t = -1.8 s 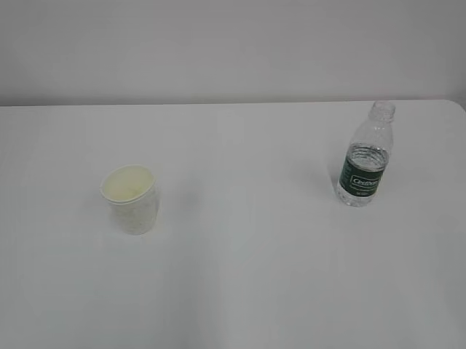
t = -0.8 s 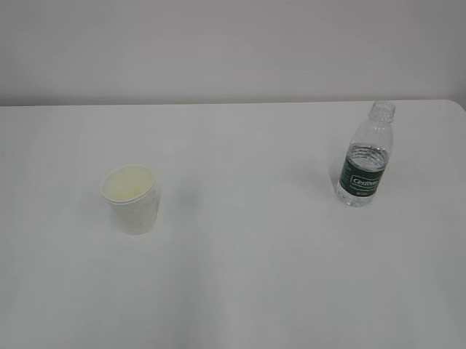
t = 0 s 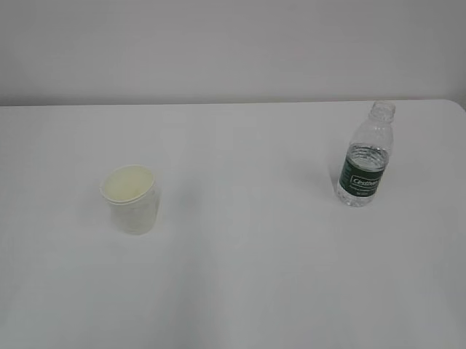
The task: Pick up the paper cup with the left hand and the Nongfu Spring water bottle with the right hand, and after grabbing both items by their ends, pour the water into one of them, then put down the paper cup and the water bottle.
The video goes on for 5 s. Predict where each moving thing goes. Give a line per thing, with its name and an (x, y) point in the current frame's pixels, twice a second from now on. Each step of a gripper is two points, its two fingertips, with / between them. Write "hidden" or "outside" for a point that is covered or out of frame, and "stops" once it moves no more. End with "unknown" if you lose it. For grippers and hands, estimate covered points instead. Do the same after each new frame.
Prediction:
robot's left gripper: outside outside outside outside outside outside outside outside outside outside/(10, 137) outside/(17, 155)
robot's right gripper: outside outside outside outside outside outside outside outside outside outside (456, 157)/outside

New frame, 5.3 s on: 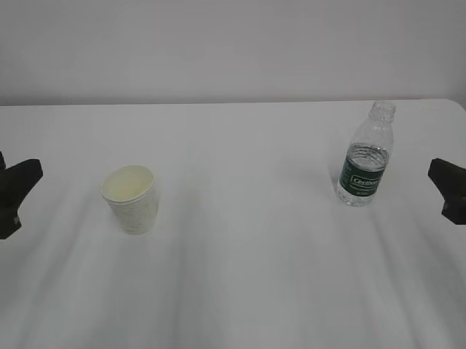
robot's left gripper: (7, 157)/(36, 163) (41, 185)/(66, 191) (48, 216)/(73, 223) stops
robot's right gripper: (433, 168)/outside (419, 176)/(458, 172) (403, 183)/(439, 181) (385, 194)/(423, 191) (358, 197)/(397, 192) (347, 185)/(383, 180) (343, 162)/(379, 156) (337, 175)/(372, 170) (337, 167)/(371, 162) (339, 166)/(366, 162) (339, 166)/(365, 162)

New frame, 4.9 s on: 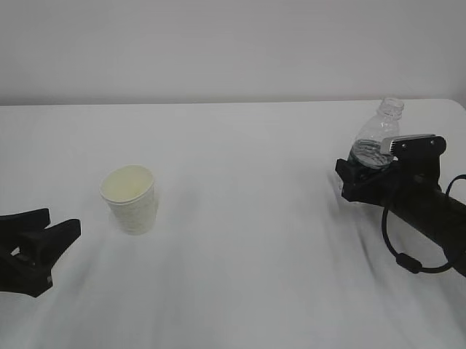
clear water bottle with green label: (371, 153) (371, 153) (378, 140) (394, 140) (409, 145) (407, 149) stops
robot's left gripper: (52, 216)/(76, 225) (52, 216)/(76, 225) (51, 216)/(76, 224) (51, 216)/(76, 224) (53, 217)/(77, 225) (47, 217)/(87, 231) (85, 224)/(121, 239) (102, 213)/(135, 228) (110, 215)/(142, 229) (119, 210)/(149, 224) (131, 197)/(159, 211)
robot's right gripper: (339, 166)/(365, 162) (340, 166)/(364, 162) (345, 153)/(370, 148) (354, 151)/(382, 145) (369, 161)/(399, 152) (367, 167)/(397, 156) stops

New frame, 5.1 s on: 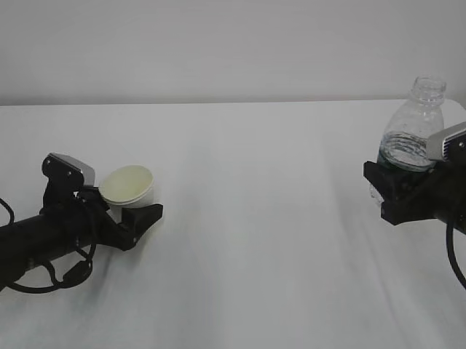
white paper cup: (131, 199) (132, 199) (135, 199) (154, 190) (174, 180) (200, 163) (241, 173) (283, 222) (290, 229) (303, 239) (309, 235)
clear water bottle with green label: (406, 149) (406, 149) (406, 149) (407, 149) (407, 150) (407, 150) (407, 150) (413, 166) (430, 149) (447, 140) (462, 138)
robot's left gripper: (132, 196)/(160, 210) (136, 199)/(158, 210) (138, 200)/(157, 210) (147, 193)/(165, 206) (162, 190)/(178, 205) (215, 161)/(227, 178) (260, 171)/(268, 193) (298, 219)/(306, 247) (305, 226)/(313, 255) (317, 234)/(327, 265) (322, 235)/(332, 267)
robot's right gripper: (367, 167)/(397, 155) (367, 167)/(397, 155) (367, 167)/(397, 155) (368, 167)/(398, 155) (368, 168)/(398, 156) (368, 168)/(398, 156) (368, 169)/(398, 156) (372, 186)/(402, 173) (386, 169)/(419, 155) (404, 165)/(438, 149) (420, 161)/(456, 144)

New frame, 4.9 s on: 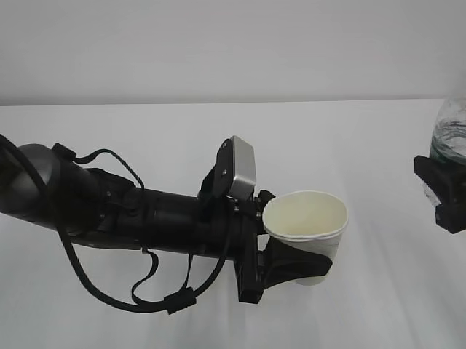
white paper cup: (305, 236) (322, 233) (327, 237) (335, 248) (343, 258) (345, 260) (348, 264) (350, 268) (350, 266) stops
clear water bottle with green label: (462, 137) (464, 142) (459, 151) (454, 156) (449, 161) (445, 169) (442, 175) (439, 174) (439, 166) (436, 164) (434, 168)
robot's left gripper: (319, 233)/(330, 264) (336, 230)/(347, 263) (340, 232)/(350, 266) (353, 249)/(362, 286) (356, 255)/(366, 293) (356, 255)/(366, 293) (363, 265)/(373, 305) (363, 265)/(373, 305) (363, 263)/(373, 302) (362, 261)/(373, 299) (360, 261)/(371, 299)
robot's right gripper: (417, 163)/(453, 146) (421, 170)/(456, 149) (422, 172)/(455, 147) (425, 184)/(455, 154) (427, 186)/(453, 151) (429, 187)/(451, 150) (432, 188)/(449, 149) (431, 181)/(446, 140) (429, 172)/(443, 131) (428, 164)/(442, 123) (425, 164)/(436, 123)

